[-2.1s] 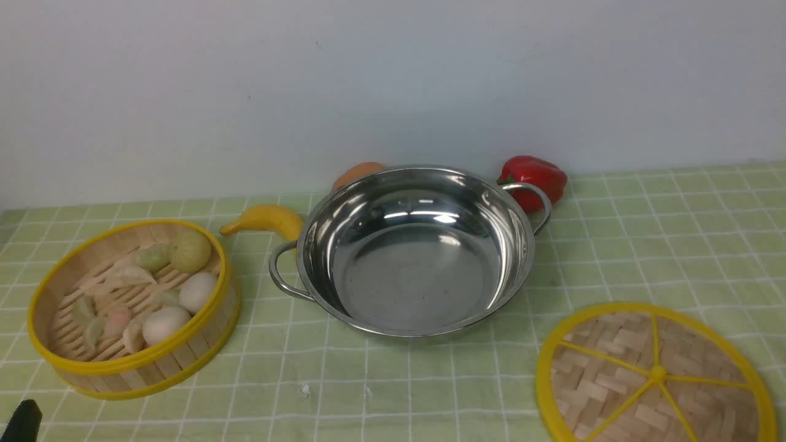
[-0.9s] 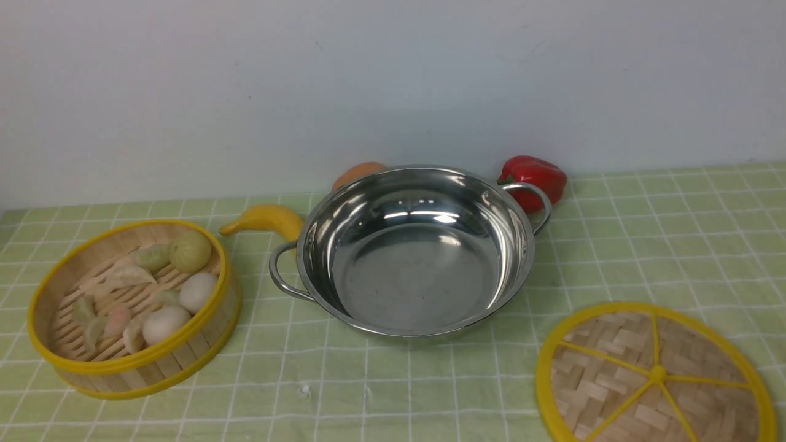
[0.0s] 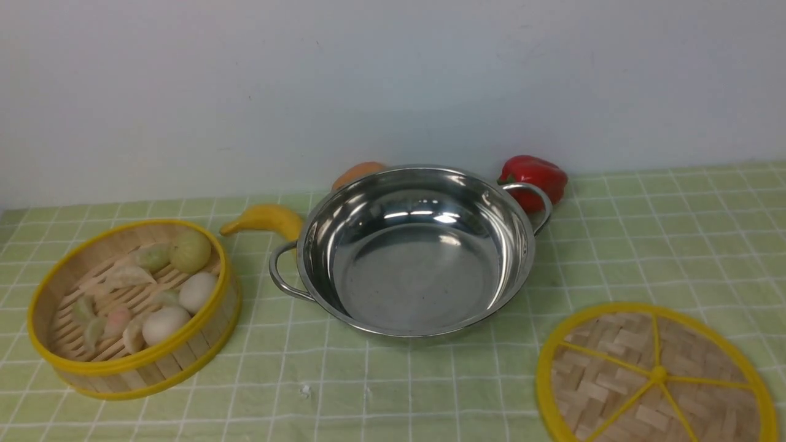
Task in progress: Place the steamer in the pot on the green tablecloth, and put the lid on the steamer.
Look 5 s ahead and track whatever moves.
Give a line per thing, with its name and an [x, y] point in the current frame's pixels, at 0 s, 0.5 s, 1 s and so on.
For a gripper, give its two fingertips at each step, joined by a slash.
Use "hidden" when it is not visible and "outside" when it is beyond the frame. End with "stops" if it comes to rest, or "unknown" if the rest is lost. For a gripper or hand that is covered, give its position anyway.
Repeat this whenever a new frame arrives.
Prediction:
bamboo steamer with dumplings: [135, 308] [135, 308] [135, 308] [135, 308] [129, 270] [111, 156] [353, 194] [407, 236] [413, 250] stops
robot's left gripper: outside outside outside/[25, 279] [18, 322]/[45, 317] [27, 312]/[33, 311] [1, 160]/[7, 159] [291, 181]/[296, 182] [328, 210]/[332, 210] [333, 231]/[339, 231] [292, 154]/[330, 159] [280, 22]/[282, 22]
robot's right gripper: outside outside outside [782, 325]/outside [779, 324]/outside [779, 324]/outside [775, 323]/outside [772, 328]/outside [770, 327]/outside [757, 321]/[784, 326] [610, 374]/[632, 369]

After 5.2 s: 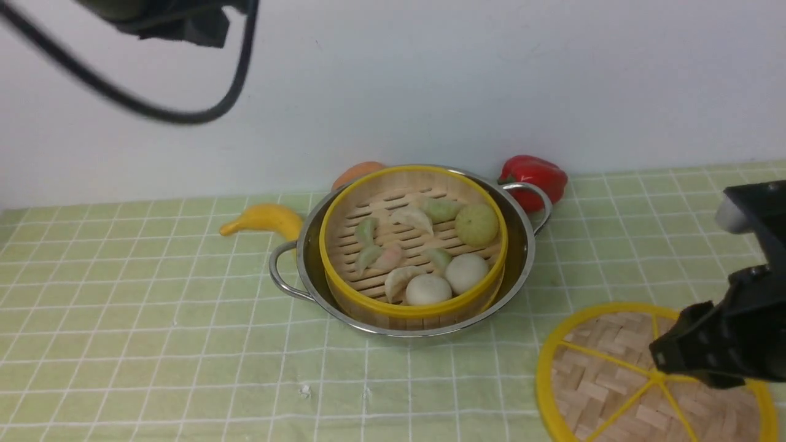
yellow-rimmed woven lid: [657, 388] [656, 389] [655, 389] [664, 300] [550, 219] [415, 200] [417, 216] [415, 233] stops
robot's left gripper: [215, 32]/[215, 32] [176, 216]/[176, 216] [155, 308]/[155, 308] [157, 313]/[158, 314] [159, 319]/[160, 319] [156, 323]/[157, 324] [159, 339]/[162, 340] [159, 338]/[162, 339] [159, 338]/[162, 339] [159, 338]/[162, 339] [157, 330]/[160, 331]
robot's right gripper: [656, 358]/[683, 353] [656, 364]/[681, 354] [643, 376]/[666, 367] [683, 313]/[700, 307] [552, 155]/[567, 152] [412, 169]/[424, 164] [412, 186]/[424, 181] [406, 198]/[418, 193] [403, 201]/[415, 196] [399, 209]/[411, 204] [381, 164]/[414, 153]

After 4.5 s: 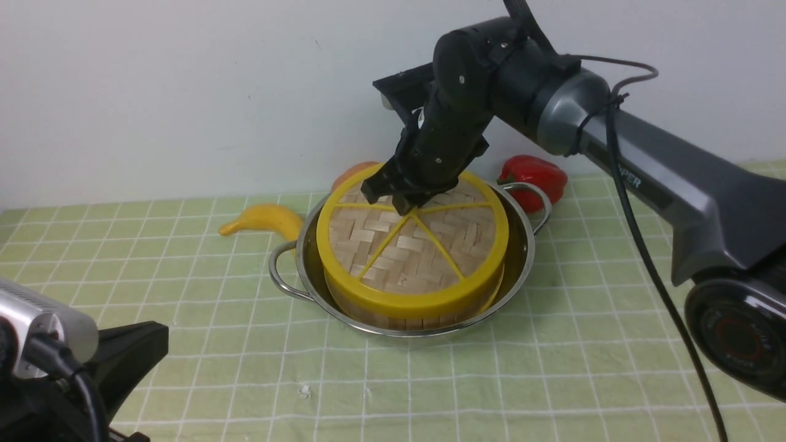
robot's left gripper: [159, 338]/[162, 339] [157, 330]/[160, 331] [130, 265]/[136, 267] [128, 265]/[138, 268] [127, 264]/[140, 268] [125, 264]/[141, 269] [124, 263]/[143, 269] [122, 263]/[144, 270] [121, 262]/[144, 270] outside/[24, 416] outside
robot's right gripper: [399, 209]/[411, 204] [381, 164]/[414, 153] outside [677, 142]/[677, 142] [677, 224]/[680, 223] outside outside outside outside stops

